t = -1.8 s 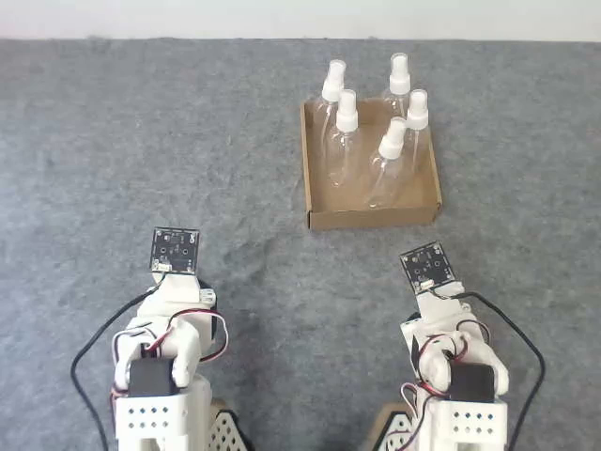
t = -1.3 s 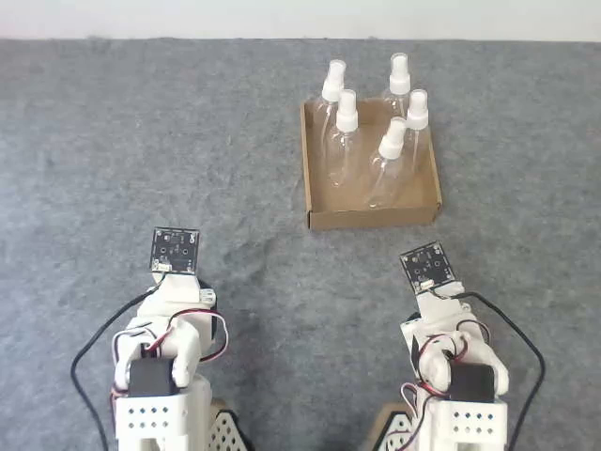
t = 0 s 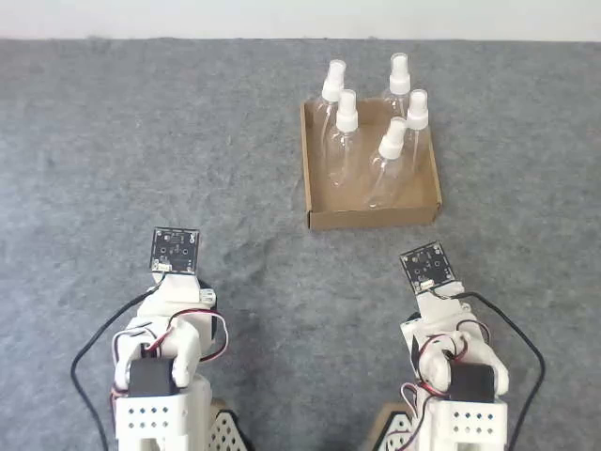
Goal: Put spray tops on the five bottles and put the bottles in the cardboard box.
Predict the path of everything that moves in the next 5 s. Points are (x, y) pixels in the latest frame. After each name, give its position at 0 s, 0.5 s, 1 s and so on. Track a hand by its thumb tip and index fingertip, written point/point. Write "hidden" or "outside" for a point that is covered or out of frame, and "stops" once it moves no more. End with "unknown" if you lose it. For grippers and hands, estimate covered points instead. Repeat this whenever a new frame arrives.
white spray top with tube: (330, 99) (330, 99) (330, 99) (330, 99) (330, 99) (330, 99) (330, 99) (330, 99) (329, 99) (299, 138) (270, 177)
white spray top with tube: (347, 127) (347, 127) (347, 127) (347, 127) (347, 127) (347, 127) (347, 127) (347, 127) (347, 127) (319, 161) (291, 196)
white spray top with tube: (388, 153) (388, 153) (388, 153) (388, 153) (388, 153) (388, 153) (388, 153) (388, 153) (386, 153) (352, 177) (319, 201)
white spray top with tube: (400, 90) (400, 90) (400, 90) (400, 90) (400, 90) (400, 90) (400, 90) (400, 90) (409, 86) (436, 63) (463, 40)
clear plastic bottle: (326, 128) (326, 128) (326, 128) (326, 128) (326, 128) (326, 128) (326, 128) (326, 128) (326, 128) (337, 130) (348, 132)
hand on the left: outside outside outside outside outside outside outside (498, 164)/(436, 103) (393, 89)/(364, 45) (349, 133)/(321, 94) (305, 178)/(277, 143)
hand on the right: outside outside outside outside outside outside outside (471, 107)/(439, 23) (432, 89)/(397, 60) (464, 62)/(440, 48) (496, 35)/(483, 35)

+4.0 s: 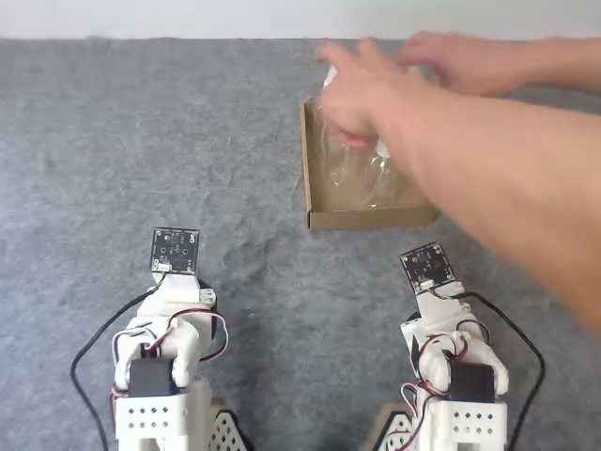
white spray top with tube: (329, 99) (299, 138) (270, 177) (240, 216) (247, 236) (252, 248) stops
white spray top with tube: (347, 127) (319, 161) (291, 196) (263, 230) (274, 265) (281, 287) stops
white spray top with tube: (386, 153) (352, 177) (319, 201) (285, 225) (323, 252) (346, 267) (346, 267) (346, 268) (346, 268) hidden (341, 248)
white spray top with tube: (409, 86) (436, 63) (463, 40) (490, 17) (479, 89) (478, 143) (504, 207) (486, 243) (489, 243) (489, 243) hidden
white spray top with tube: hidden hidden hidden (501, 28) (486, 110) (484, 169) (522, 225) (507, 274) (505, 273) (505, 273) hidden
clear plastic bottle: (326, 128) (337, 130) (348, 132) (359, 134) (354, 136) (351, 136) (351, 136) (351, 136) hidden (351, 137) (351, 137)
clear plastic bottle: (343, 158) (342, 162) (342, 167) (342, 171) (345, 174) (347, 176) (347, 176) (347, 176) hidden (348, 291) (355, 287)
clear plastic bottle: (384, 180) (386, 177) (387, 174) (389, 171) (393, 171) (395, 171) (395, 171) (395, 171) (395, 171) (393, 170) hidden
clear plastic bottle: hidden hidden hidden (402, 111) (400, 110) (399, 109) (399, 109) (401, 108) (471, 78) (562, 272) hidden
clear plastic bottle: hidden hidden hidden (445, 56) (439, 122) (439, 179) (364, 294) (372, 325) (372, 325) (376, 328) (378, 327)
hand on the left: (393, 89)/(364, 45) (349, 133)/(321, 94) (305, 178)/(277, 143) (261, 222)/(233, 193) (370, 198)/(333, 174) (415, 186)/(387, 199) (338, 294)/(308, 288) (355, 167)/(313, 139) (387, 120)/(319, 54) (373, 226)/(346, 214) (402, 145)/(382, 131)
hand on the right: (432, 89)/(397, 60) (464, 62)/(440, 48) (496, 35)/(483, 35) (528, 8)/(526, 23) (501, 68)/(508, 84) (497, 118)/(507, 134) (516, 180)/(533, 193) (470, 152)/(468, 105) (500, 59)/(514, 26) (553, 226)/(549, 214) (539, 221)/(537, 206)

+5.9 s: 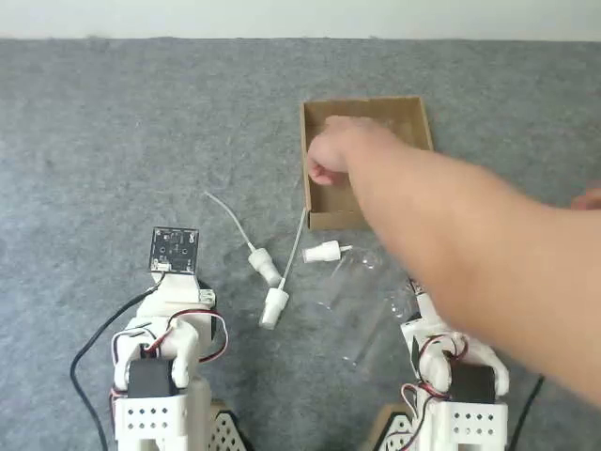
clear plastic bottle: (351, 137) (308, 224) (307, 284) stops
hand on the left: (368, 141)/(338, 127) (322, 199)/(286, 224) (340, 228)/(275, 244) outside outside outside outside outside outside outside outside

